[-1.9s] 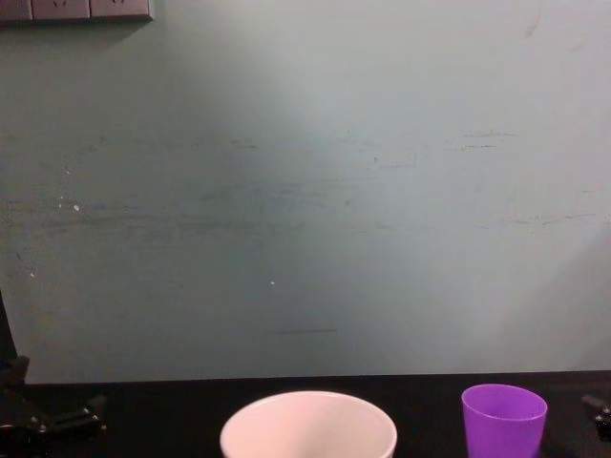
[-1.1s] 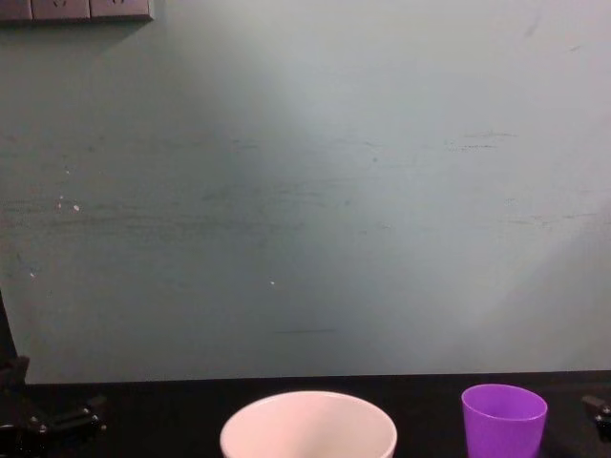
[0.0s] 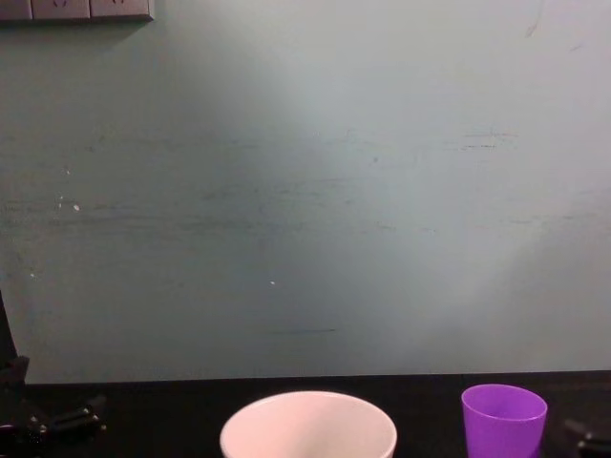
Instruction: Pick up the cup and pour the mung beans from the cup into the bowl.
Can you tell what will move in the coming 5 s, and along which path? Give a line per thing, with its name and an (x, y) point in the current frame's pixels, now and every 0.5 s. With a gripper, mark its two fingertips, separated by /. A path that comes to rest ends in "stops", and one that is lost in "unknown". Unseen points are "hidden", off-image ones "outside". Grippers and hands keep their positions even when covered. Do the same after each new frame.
purple plastic cup: (503, 440) (503, 440) (502, 439) (494, 426) (493, 385) (507, 330) stops
robot's right gripper: (570, 428)/outside (490, 456)/(552, 408) (454, 434)/(517, 401) (448, 426)/(500, 402) (447, 355)/(496, 334) (459, 305)/(510, 288) stops

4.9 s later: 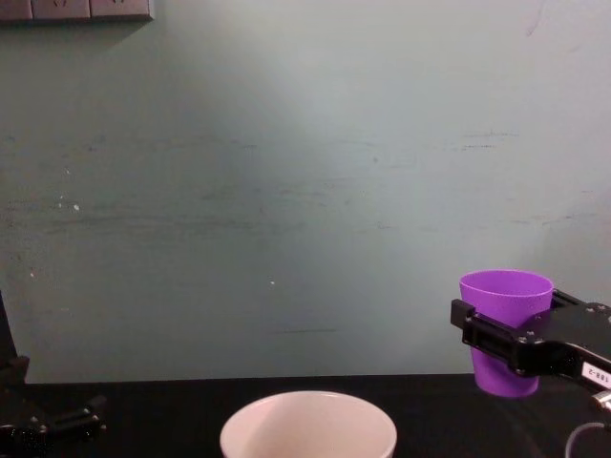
purple plastic cup: (506, 331) (506, 331) (506, 331) (506, 331) (506, 331) (475, 322) (437, 311) (401, 305) (380, 324) (358, 342) (348, 350)
robot's right gripper: (458, 307)/(509, 289) (458, 307)/(509, 289) (458, 307)/(509, 289) (458, 307)/(509, 289) (458, 307)/(509, 289) (458, 307)/(509, 289) (417, 302)/(463, 268) (359, 338)/(386, 280) (336, 377)/(342, 310) (331, 393)/(321, 325) (334, 398)/(316, 331)

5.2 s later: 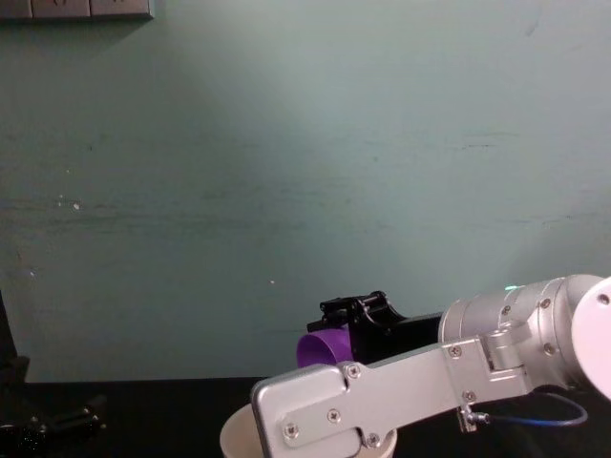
purple plastic cup: (347, 351) (344, 353) (341, 352) (343, 352) (345, 352) (347, 353) (348, 351) (349, 355) (347, 358) (345, 356) (367, 354)
robot's right gripper: (334, 400)/(314, 334) (331, 403)/(309, 337) (328, 402)/(306, 335) (330, 401)/(308, 335) (333, 402)/(310, 335) (336, 403)/(311, 337) (338, 400)/(312, 334) (339, 400)/(311, 336) (343, 401)/(303, 346) (348, 398)/(297, 354) (340, 383)/(298, 329)

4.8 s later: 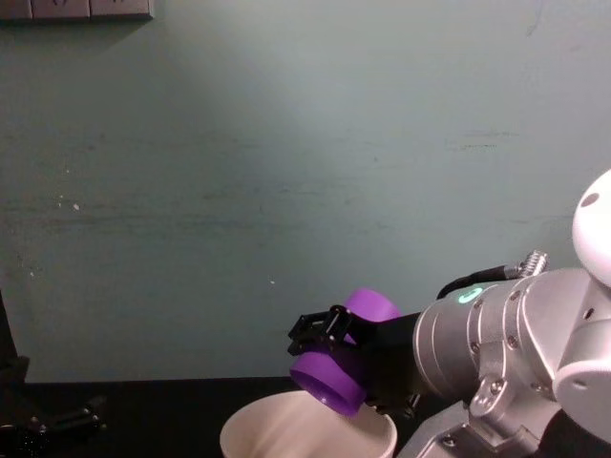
purple plastic cup: (346, 353) (400, 356) (454, 359) (484, 384) (478, 428) (476, 442) stops
robot's right gripper: (349, 395)/(298, 353) (356, 331)/(356, 261) (431, 310)/(475, 270) (438, 372)/(484, 346) (436, 399)/(482, 374) (427, 398)/(490, 365) (423, 341)/(486, 305) (484, 282)/(546, 240) (543, 375)/(604, 335) (545, 394)/(609, 357) (543, 384)/(609, 349)

